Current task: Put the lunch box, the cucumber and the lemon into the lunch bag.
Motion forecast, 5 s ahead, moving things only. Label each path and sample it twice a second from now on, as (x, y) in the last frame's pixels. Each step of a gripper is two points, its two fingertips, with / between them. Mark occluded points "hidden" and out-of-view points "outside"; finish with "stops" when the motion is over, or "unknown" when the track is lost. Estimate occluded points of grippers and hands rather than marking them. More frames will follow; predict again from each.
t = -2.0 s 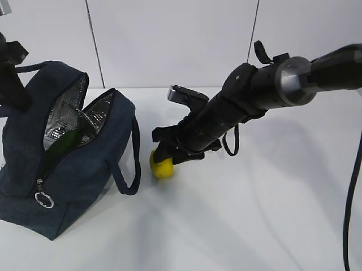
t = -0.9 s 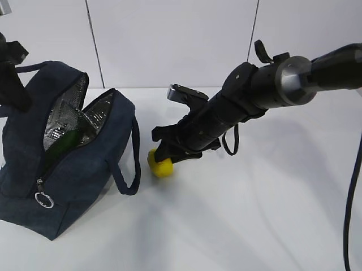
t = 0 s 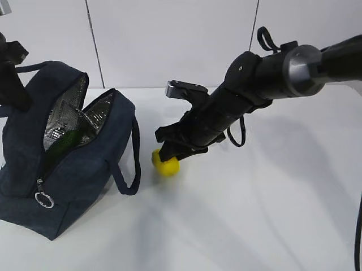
yellow lemon: (165, 163) (182, 140) (173, 116) (126, 99) (85, 94) (77, 138) (63, 152) (59, 155) stops
robot's right gripper: (161, 158)/(172, 157) (179, 134)/(190, 134) (171, 110)/(183, 111) (122, 69)/(134, 74) (87, 82)/(100, 85) (82, 101)/(99, 102) (86, 101)/(104, 96) (117, 103)/(140, 105) (126, 125)/(150, 130) (107, 121)/(130, 130) (99, 136)/(122, 144)

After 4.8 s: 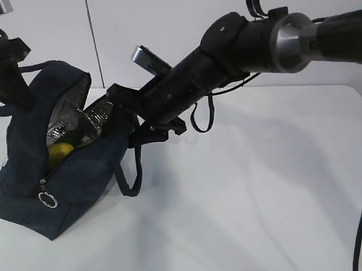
yellow lemon: (59, 155) (60, 155) (60, 156) (80, 149) (112, 150) (150, 153) hidden hidden hidden hidden hidden
navy lunch bag: (66, 151) (65, 151) (64, 152) (82, 143) (119, 139) (160, 139) (164, 144) (164, 146) (161, 147) (159, 147) (157, 147)
green cucumber: (62, 147) (62, 147) (62, 146) (87, 138) (117, 135) (152, 136) hidden hidden hidden hidden hidden
pale green lunch box: hidden (89, 156) (90, 157) (108, 148) (138, 145) (172, 144) (176, 150) (178, 154) (178, 154) (174, 151) (168, 150)
robot's left gripper: (32, 108)/(32, 108) (32, 108)/(32, 108) (32, 108)/(32, 108) (41, 104)/(41, 104) (86, 102)/(86, 102) (129, 122)/(129, 122) (141, 131)/(141, 131) (126, 137)/(126, 137) (122, 140)/(122, 140) (122, 136)/(122, 136) (121, 131)/(121, 131)
robot's right gripper: (102, 134)/(125, 142) (105, 142)/(121, 146) (120, 148)/(121, 148) (133, 129)/(133, 129) (164, 110)/(164, 110) (195, 112)/(196, 112) (204, 119)/(205, 119) (205, 127)/(205, 126) (202, 129)/(203, 129) (196, 125)/(197, 125) (187, 118)/(208, 111)

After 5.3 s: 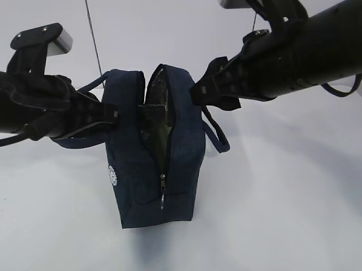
robot's left gripper: (120, 123)/(120, 123) (123, 129)/(123, 129) (124, 131)/(124, 131) (124, 130)/(124, 130) stops
robot's right gripper: (192, 98)/(214, 91) (204, 118)/(227, 110) (211, 174)/(230, 158) (198, 188)/(215, 172) (180, 226)/(188, 198) (162, 215)/(169, 188) (166, 214)/(173, 188) (162, 199)/(170, 174) (157, 217)/(164, 192) (150, 203)/(158, 180) (151, 196)/(156, 183)

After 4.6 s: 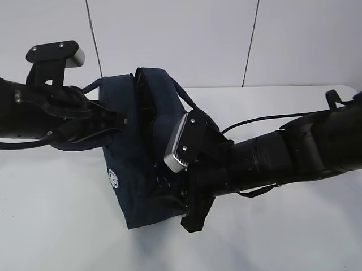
robot's right gripper: (150, 202)/(157, 179) (151, 196)/(156, 183) (155, 195)/(159, 182) (153, 196)/(157, 184) (151, 195)/(156, 183) (150, 193)/(155, 181) (152, 187)/(153, 185) (153, 186)/(153, 186) (157, 182)/(157, 182) (159, 186)/(159, 186) (164, 192)/(164, 192)

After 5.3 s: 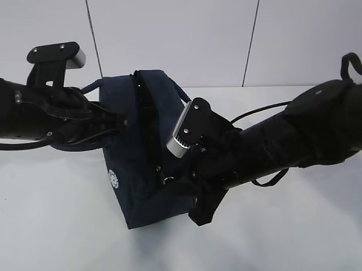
robot's left gripper: (124, 129)/(124, 129) (124, 129)/(124, 129) (124, 129)/(124, 129) (114, 130)/(134, 130) (106, 118)/(134, 118) (119, 128)/(148, 133) (101, 133)/(130, 140) (118, 163)/(147, 176) (113, 184)/(141, 198) (119, 179)/(147, 192) (131, 180)/(158, 194)

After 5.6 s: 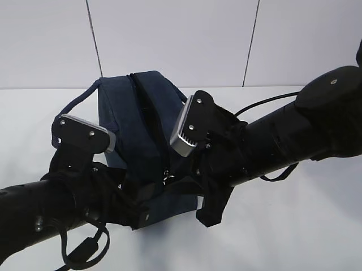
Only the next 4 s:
robot's left gripper: (134, 182)/(157, 193) (143, 185)/(147, 187) stops
robot's right gripper: (167, 190)/(167, 190) (168, 191)/(168, 191) (164, 181)/(164, 181) (166, 177)/(166, 177) (164, 169)/(164, 169) (159, 152)/(159, 152) (161, 141)/(161, 141) (156, 132)/(156, 132) (150, 125)/(150, 125)

